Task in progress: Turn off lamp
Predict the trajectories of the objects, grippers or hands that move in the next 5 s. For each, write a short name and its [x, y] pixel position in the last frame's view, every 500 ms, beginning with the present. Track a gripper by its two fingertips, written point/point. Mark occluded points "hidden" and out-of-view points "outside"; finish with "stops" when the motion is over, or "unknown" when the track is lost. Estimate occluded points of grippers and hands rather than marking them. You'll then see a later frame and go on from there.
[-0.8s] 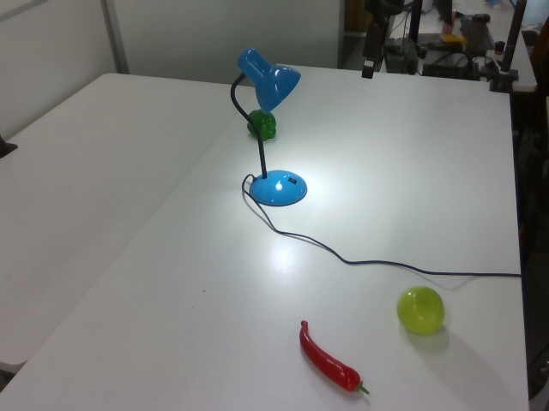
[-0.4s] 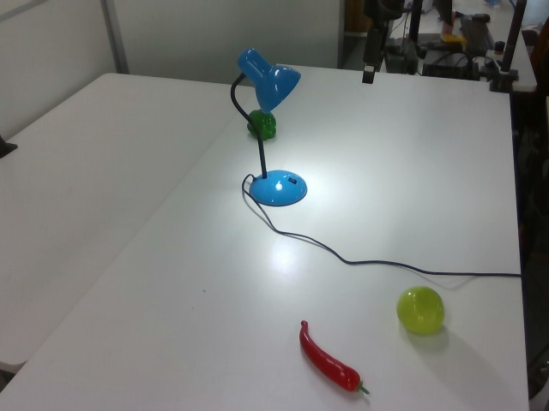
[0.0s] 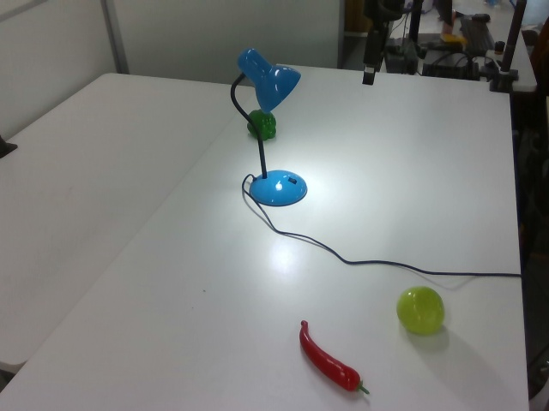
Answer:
gripper: [373, 71]/[367, 84] [370, 80]/[368, 85] [368, 91]/[368, 91] [356, 127]/[356, 127] [337, 145]/[337, 145] [316, 162]/[316, 162] [300, 169]/[300, 170] [294, 175]/[294, 175] [293, 179]/[293, 179] [294, 181]/[294, 182] [300, 185]/[300, 186]

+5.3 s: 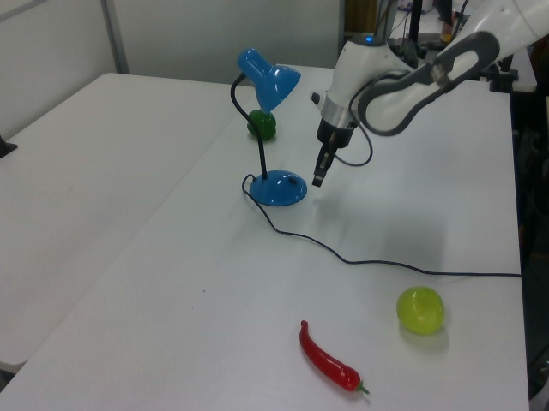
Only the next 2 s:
gripper: [317, 185]/[316, 186] [373, 150]/[370, 160] [408, 89]/[400, 103] [388, 64]/[376, 75] [369, 71]/[358, 83]

